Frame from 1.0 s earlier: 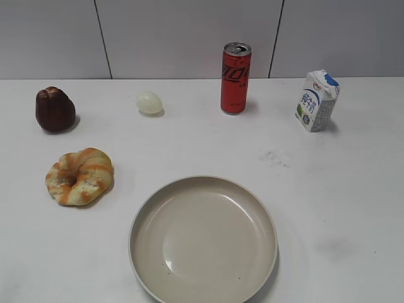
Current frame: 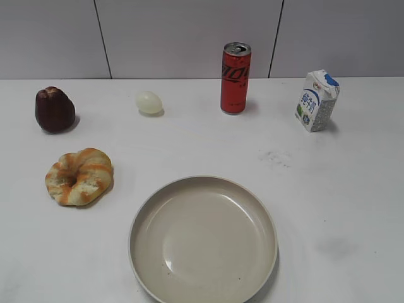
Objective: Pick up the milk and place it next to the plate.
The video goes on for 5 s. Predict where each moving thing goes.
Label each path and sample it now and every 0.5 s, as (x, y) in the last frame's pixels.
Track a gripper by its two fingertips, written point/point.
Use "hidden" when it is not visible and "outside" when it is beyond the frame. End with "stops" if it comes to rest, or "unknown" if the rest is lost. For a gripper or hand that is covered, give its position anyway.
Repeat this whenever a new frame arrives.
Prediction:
white and blue milk carton: (318, 101) (318, 101) (318, 101) (318, 101) (325, 84) (337, 51) (332, 92) (314, 194) (310, 214) stops
robot's right gripper: outside outside (349, 56)/(386, 53) (312, 83)/(342, 79) (313, 107)/(327, 105) (344, 24)/(361, 22) (328, 104)/(349, 101) (308, 207)/(328, 204) (293, 213)/(329, 206) (296, 125)/(334, 116) (349, 74)/(383, 71)

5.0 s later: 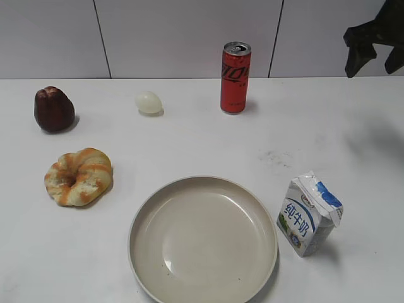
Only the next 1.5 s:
robot's right gripper: (350, 73)/(385, 71) (388, 62)/outside outside outside

